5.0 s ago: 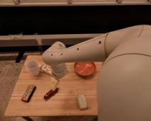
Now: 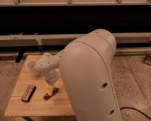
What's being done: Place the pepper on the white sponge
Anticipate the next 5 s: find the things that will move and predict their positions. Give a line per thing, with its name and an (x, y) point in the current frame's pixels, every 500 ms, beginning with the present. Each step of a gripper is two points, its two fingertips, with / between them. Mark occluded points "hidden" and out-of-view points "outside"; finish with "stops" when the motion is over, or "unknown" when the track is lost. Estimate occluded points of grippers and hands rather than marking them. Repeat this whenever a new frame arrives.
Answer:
robot's right gripper: (51, 94)/(59, 78) (51, 94)/(59, 78) (51, 94)/(59, 78) (51, 94)/(58, 78) (51, 94)/(58, 78) (50, 95)/(57, 78) (50, 95)/(56, 78) (49, 95)/(55, 78) (49, 95)/(54, 78) stops

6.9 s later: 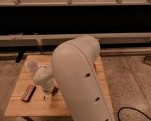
dark red pepper: (51, 94) (52, 94) (53, 94) (53, 94) (54, 94) (55, 94) (56, 94) (58, 95) (61, 96) (64, 97) (67, 98)
robot's right gripper: (49, 102)/(52, 85) (50, 102)/(52, 90) (51, 96)/(52, 94) (51, 95)/(51, 94) (52, 95)/(52, 94) (53, 94)/(54, 93) (55, 95)/(55, 94) (59, 96)/(60, 95) (67, 100)/(67, 99) (71, 100)/(71, 99) (74, 100)/(74, 99)

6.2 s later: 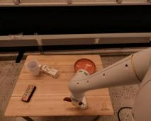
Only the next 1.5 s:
dark red pepper: (73, 101) (75, 100) (78, 99) (80, 99)
robot's right gripper: (75, 102)/(75, 101) (75, 102)/(75, 99) (79, 100)/(79, 99) (80, 103)/(82, 96)

